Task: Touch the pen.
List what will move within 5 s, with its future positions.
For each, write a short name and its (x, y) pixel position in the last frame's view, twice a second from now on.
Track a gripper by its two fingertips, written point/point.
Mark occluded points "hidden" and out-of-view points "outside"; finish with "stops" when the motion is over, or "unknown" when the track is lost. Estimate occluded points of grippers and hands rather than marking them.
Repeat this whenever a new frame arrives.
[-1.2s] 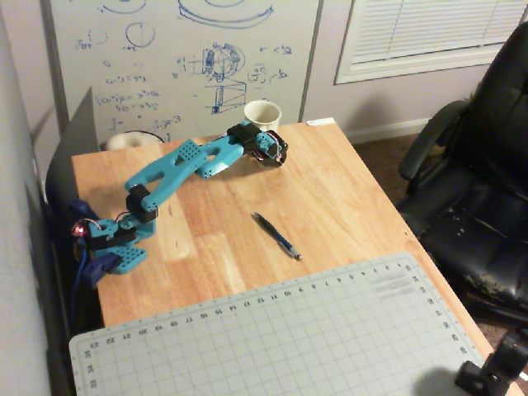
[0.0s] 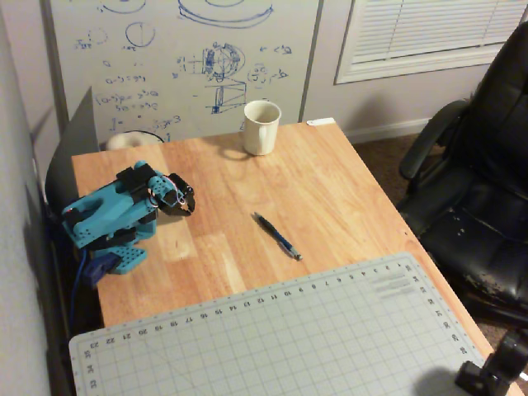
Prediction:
robot gripper: (189, 215)/(192, 213) (189, 215)/(192, 213) (189, 215)/(192, 213) (189, 215)/(192, 213) (189, 215)/(192, 213) (189, 215)/(192, 213) (189, 215)/(192, 213) (189, 215)/(192, 213) (189, 215)/(193, 212) (191, 210)/(195, 207) (206, 194)/(210, 190)

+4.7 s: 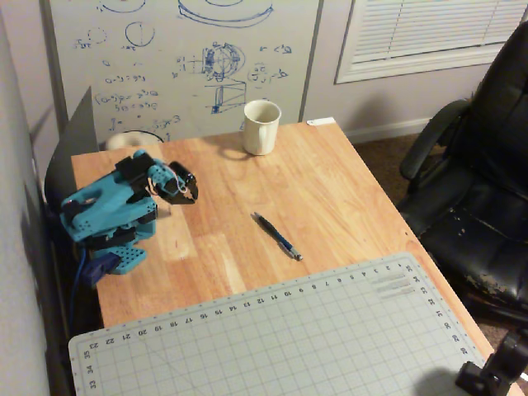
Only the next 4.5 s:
blue and black pen: (277, 236) (277, 236) (277, 236) (277, 236) (279, 236) (280, 235) (284, 233) (288, 232) stops
robot gripper: (194, 203)/(197, 200) (214, 187)/(219, 184) (251, 187)/(255, 185) (271, 204)/(275, 201) (264, 217)/(268, 215) (266, 219)/(269, 218) (269, 218)/(273, 217) stops

